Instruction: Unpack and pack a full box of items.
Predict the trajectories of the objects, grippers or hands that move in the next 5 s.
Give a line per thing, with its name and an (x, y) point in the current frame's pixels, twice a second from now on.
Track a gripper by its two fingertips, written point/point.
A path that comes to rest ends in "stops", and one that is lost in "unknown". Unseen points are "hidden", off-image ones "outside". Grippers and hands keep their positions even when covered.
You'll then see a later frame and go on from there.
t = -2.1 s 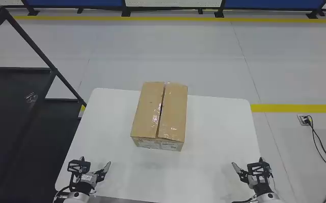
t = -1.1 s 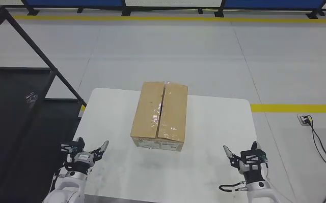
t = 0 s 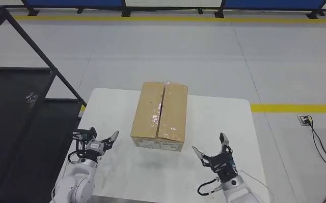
brown cardboard box: (160, 116) (161, 116) (162, 116) (164, 116) (165, 118) (166, 121) (166, 124) (165, 128) (166, 128) (167, 127) (169, 127)
robot's left gripper: (90, 129)/(118, 132) (105, 125)/(132, 129) (112, 126)/(138, 131) (115, 126)/(141, 133) (120, 127)/(146, 136) (107, 124)/(134, 130) (108, 132)/(134, 144) (118, 137)/(141, 154) (124, 138)/(146, 157) (127, 138)/(148, 158) (135, 137)/(155, 160)
robot's right gripper: (190, 149)/(222, 133) (169, 151)/(192, 131) (166, 142)/(186, 123) (169, 136)/(188, 120) (175, 127)/(180, 123) (181, 126)/(181, 126) (183, 135)/(183, 135) (177, 146)/(190, 134) (175, 166)/(202, 140) (177, 167)/(205, 141) (180, 167)/(210, 141)

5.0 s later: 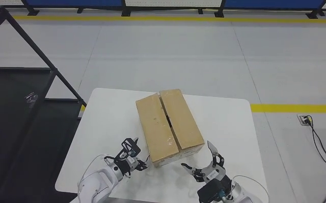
brown cardboard box: (169, 127) (169, 127) (171, 126) (174, 124) (174, 124) (174, 124) (175, 122) (176, 119) stops
robot's left gripper: (135, 137)/(155, 160) (138, 138)/(159, 162) (146, 135)/(165, 160) (144, 133)/(164, 157) (103, 132)/(130, 145) (96, 132)/(124, 142) (93, 132)/(121, 142) (93, 132)/(122, 141) (95, 133)/(124, 143) (98, 133)/(126, 144) (97, 136)/(125, 146)
robot's right gripper: (180, 167)/(210, 141) (178, 166)/(208, 139) (185, 163)/(216, 138) (189, 160)/(222, 137) (176, 168)/(203, 144) (164, 167)/(184, 146) (172, 157)/(192, 140) (183, 151)/(206, 136) (181, 156)/(211, 136) (185, 148)/(212, 130) (187, 136)/(206, 127)

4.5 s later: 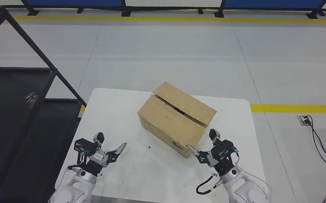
brown cardboard box: (176, 119) (176, 119) (176, 119) (175, 118) (174, 119) (174, 119) (174, 121) (174, 125) (175, 128) (175, 131) (175, 132)
robot's left gripper: (98, 133)/(126, 144) (97, 136)/(125, 146) (99, 134)/(128, 146) (99, 134)/(127, 145) (99, 133)/(127, 144) (99, 132)/(127, 143) (95, 131)/(123, 140) (84, 130)/(113, 137) (82, 130)/(111, 135) (88, 128)/(116, 135) (90, 127)/(118, 134)
robot's right gripper: (185, 148)/(212, 130) (187, 136)/(206, 127) (192, 127)/(206, 126) (195, 126)/(202, 127) (194, 127)/(199, 127) (190, 127)/(194, 127) (190, 131)/(190, 131) (190, 140)/(190, 140) (191, 147)/(191, 147) (196, 163)/(211, 142) (193, 168)/(213, 143)

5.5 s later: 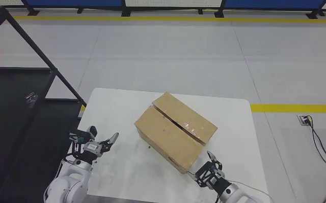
brown cardboard box: (175, 132) (174, 128) (174, 127) (175, 123) (176, 122) (177, 121) (177, 121) (179, 120) stops
robot's left gripper: (90, 127)/(118, 134) (90, 127)/(117, 134) (88, 127)/(116, 133) (90, 124)/(118, 130) (93, 124)/(121, 130) (105, 117)/(132, 124) (116, 116)/(142, 126) (123, 118)/(147, 131) (122, 121)/(147, 134) (112, 124)/(138, 136) (116, 114)/(140, 124)
robot's right gripper: (185, 175)/(209, 151) (186, 167)/(211, 147) (186, 164)/(212, 145) (195, 152)/(223, 140) (198, 150)/(225, 138) (199, 148)/(226, 137) (204, 144)/(230, 135) (202, 148)/(225, 135) (202, 150)/(223, 135) (200, 151)/(221, 135) (205, 151)/(227, 136)

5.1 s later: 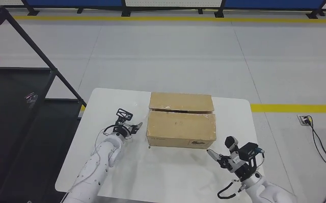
robot's left gripper: (120, 113)/(143, 123) (126, 109)/(149, 119) (117, 107)/(142, 112) (106, 112)/(133, 113) (95, 120)/(123, 118) (94, 126)/(123, 123) (98, 125)/(126, 126) (102, 125)/(130, 128) (99, 125)/(129, 134) (96, 122)/(125, 129) (99, 119)/(124, 124)
robot's right gripper: (206, 152)/(228, 137) (208, 152)/(230, 138) (207, 151)/(229, 137) (205, 149)/(226, 134) (204, 148)/(225, 132) (201, 148)/(222, 131) (204, 149)/(222, 131) (203, 148)/(221, 129) (215, 137)/(229, 123) (219, 122)/(226, 116) (219, 115)/(218, 114)

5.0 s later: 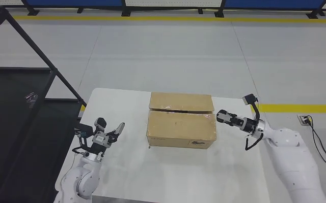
brown cardboard box: (181, 120) (179, 122) (173, 126) (173, 126) (174, 126) (177, 126) (179, 126) (179, 127) (178, 129) stops
robot's left gripper: (99, 119)/(124, 124) (103, 118)/(128, 123) (106, 113)/(132, 120) (107, 116)/(134, 123) (111, 121)/(138, 128) (118, 122)/(144, 132) (120, 122)/(146, 134) (118, 120)/(145, 131) (116, 118)/(142, 130) (119, 120)/(142, 140) (133, 132)/(151, 158)
robot's right gripper: (219, 115)/(218, 114) (214, 114)/(209, 115) (217, 127)/(213, 122) (220, 130)/(216, 126) (222, 132)/(215, 126) (221, 129)/(214, 125) (219, 130)/(209, 124) (215, 150)/(204, 135) (229, 155)/(216, 137) (218, 174)/(209, 150) (223, 153)/(207, 140)

